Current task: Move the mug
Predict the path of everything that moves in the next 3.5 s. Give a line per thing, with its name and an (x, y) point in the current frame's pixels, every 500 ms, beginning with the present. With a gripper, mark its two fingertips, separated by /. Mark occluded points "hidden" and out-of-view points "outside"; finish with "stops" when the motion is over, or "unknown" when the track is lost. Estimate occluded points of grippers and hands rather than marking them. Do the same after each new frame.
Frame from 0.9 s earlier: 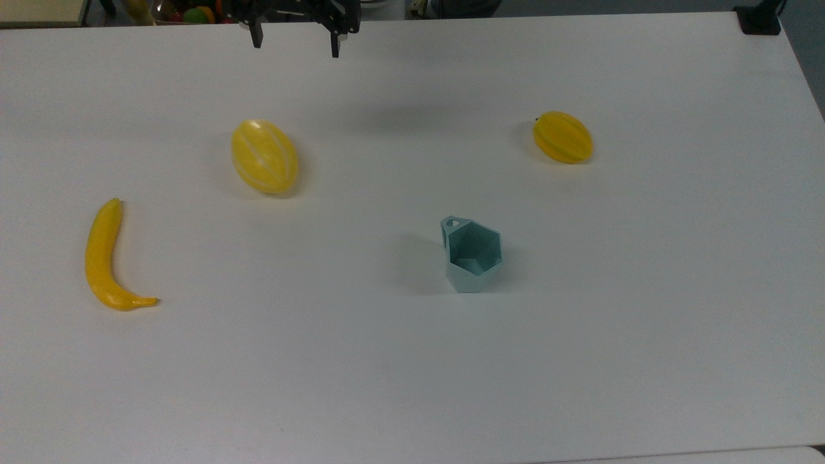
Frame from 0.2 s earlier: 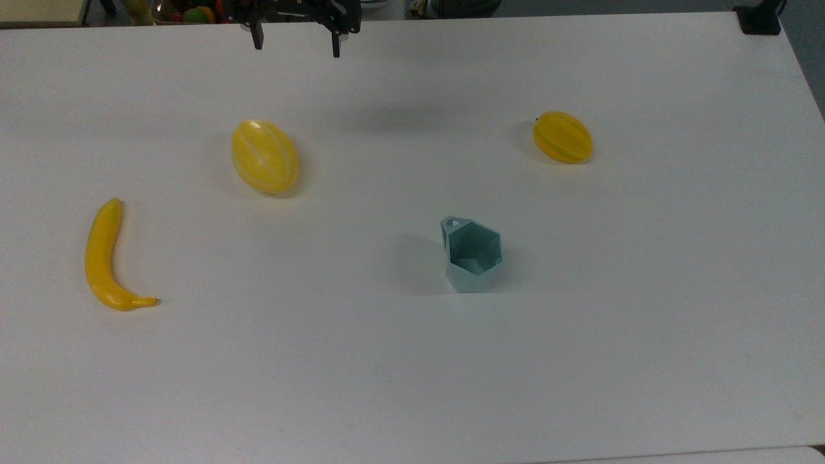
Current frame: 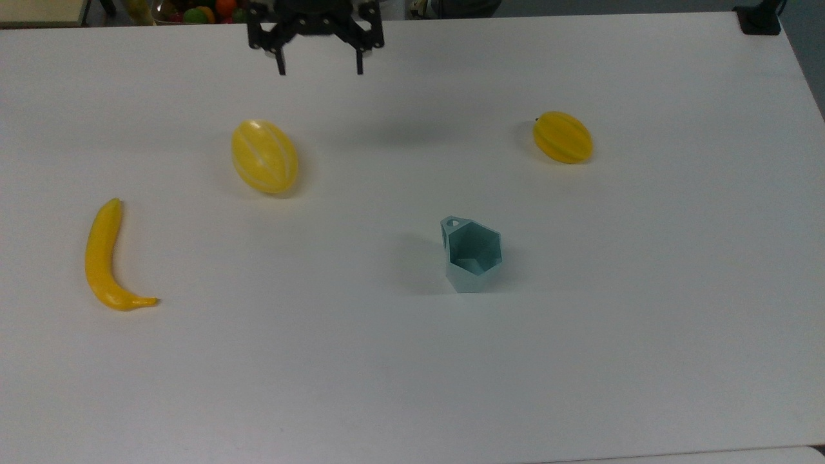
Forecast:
teal hexagonal mug: (472, 255) (472, 255) (472, 255) (473, 264) (452, 210) (415, 146) (370, 157) (369, 151)
gripper: (286, 74)/(355, 73) (395, 178)/(455, 165) (428, 233)/(474, 220) (449, 243)/(463, 239) (443, 218)/(458, 215) (399, 119)/(413, 118) (365, 133)/(379, 133) (349, 110)/(396, 113)

